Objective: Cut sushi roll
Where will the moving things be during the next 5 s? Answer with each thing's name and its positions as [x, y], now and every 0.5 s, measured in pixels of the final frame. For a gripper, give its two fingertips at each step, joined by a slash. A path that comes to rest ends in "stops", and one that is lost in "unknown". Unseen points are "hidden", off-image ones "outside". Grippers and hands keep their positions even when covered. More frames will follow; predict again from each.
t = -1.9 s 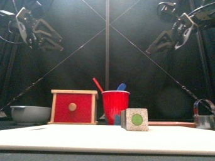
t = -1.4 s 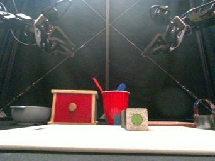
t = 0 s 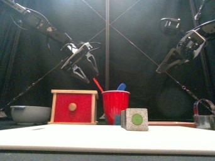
red plastic knife: [106, 99] [106, 99] [106, 99] [106, 99] [106, 99] [106, 99] [106, 99] [107, 98] [109, 96] [112, 91] [114, 80]
blue plastic utensil: [116, 101] [116, 101] [116, 101] [116, 101] [116, 101] [116, 101] [116, 101] [116, 101] [118, 100] [119, 99] [120, 97]
left gripper: [98, 75]/[89, 83] [85, 60]/[80, 68] [76, 55]/[74, 63] [73, 57]/[71, 64] [72, 58]/[69, 65] [70, 59]/[68, 67] [62, 59]/[59, 67] [58, 61]/[54, 68] stops
right gripper: [159, 73]/[157, 71] [136, 65]/[134, 63] [113, 66]/[115, 68] [103, 70]/[108, 74] [103, 72]/[109, 73] [103, 74]/[109, 73] [98, 76]/[103, 75] [94, 79]/[99, 79] [97, 77]/[99, 77] [103, 72]/[105, 72] [107, 59]/[108, 59]

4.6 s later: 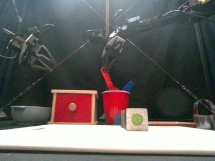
red plastic knife: [113, 90] [114, 78] [108, 68] [108, 61] [107, 55] [111, 54] [114, 53] [110, 66] [112, 61] [108, 68] [103, 77]
left gripper: [56, 64]/[52, 71] [57, 62]/[53, 69] [62, 56]/[60, 63] [80, 57]/[79, 65] [97, 58]/[98, 67] [102, 64]/[102, 69] [106, 69]/[105, 71] [94, 84]/[94, 83] [96, 78]/[95, 77] [87, 82]/[87, 82] [77, 90]/[78, 88]
right gripper: [104, 71]/[106, 71] [107, 56]/[109, 56] [110, 44]/[110, 43] [115, 37]/[115, 36] [120, 30]/[119, 28] [124, 29]/[123, 28] [128, 29]/[127, 28] [135, 49]/[135, 50] [142, 67]/[140, 68] [145, 63]/[141, 70] [147, 55]/[141, 69]

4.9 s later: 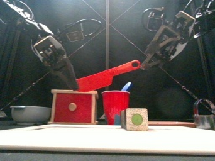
red plastic knife: [102, 77] [107, 78] [114, 83] [119, 86] [120, 88] [127, 93] [134, 100] [135, 107] [137, 109] [142, 93] [145, 98]
left gripper: [77, 90]/[77, 88] [80, 89]/[80, 88] [88, 93]/[88, 91] [91, 96]/[91, 94] [92, 98]/[92, 97] [97, 101]/[98, 100] [103, 106]/[104, 104] [104, 114]/[104, 112] [104, 115]/[104, 114] [109, 100]/[109, 99] [110, 103]/[110, 102]
right gripper: [147, 54]/[141, 68] [145, 61]/[140, 72] [147, 72]/[140, 80] [150, 75]/[146, 80] [151, 78]/[149, 78] [160, 87]/[159, 86] [169, 96]/[167, 94] [171, 103]/[169, 102] [172, 106]/[170, 104] [178, 89]/[176, 87] [183, 95]/[180, 93]

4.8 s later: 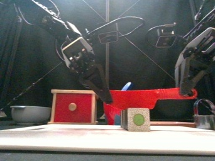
red plastic knife: [145, 98] [145, 97] [146, 106] [149, 107] [153, 87] [156, 90] [157, 92] [157, 93] [157, 94] [157, 106] [155, 110]
left gripper: [110, 103]/[111, 102] [110, 103]/[110, 102] [109, 113]/[109, 112] [109, 116]/[109, 114] [114, 97]/[114, 95] [113, 100]/[114, 98] [113, 101]/[113, 99] [113, 101]/[113, 99] [113, 101]/[113, 99] [111, 113]/[112, 111] [111, 118]/[111, 117]
right gripper: [183, 95]/[180, 93] [183, 94]/[180, 92] [188, 101]/[184, 100] [193, 101]/[189, 100] [198, 80]/[195, 79] [202, 84]/[198, 82] [205, 86]/[200, 85] [205, 88]/[200, 86] [205, 90]/[201, 88] [207, 103]/[202, 101] [205, 109]/[201, 106]

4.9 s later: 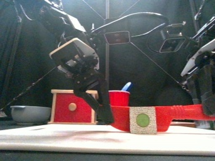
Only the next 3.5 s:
red plastic knife: [157, 116] [151, 92] [155, 83] [173, 92] [189, 102] [199, 117] [202, 130] [202, 130]
left gripper: [110, 124]/[111, 122] [113, 100]/[112, 100] [112, 80]/[110, 83] [105, 65]/[105, 72] [96, 57]/[97, 67] [85, 72]/[87, 76] [82, 66]/[84, 72] [80, 56]/[82, 66]
right gripper: [209, 115]/[204, 113] [193, 89]/[190, 88] [190, 74]/[188, 73] [204, 73]/[202, 72] [214, 77]/[214, 76] [210, 87]/[211, 86] [186, 71]/[187, 75] [161, 57]/[161, 68]

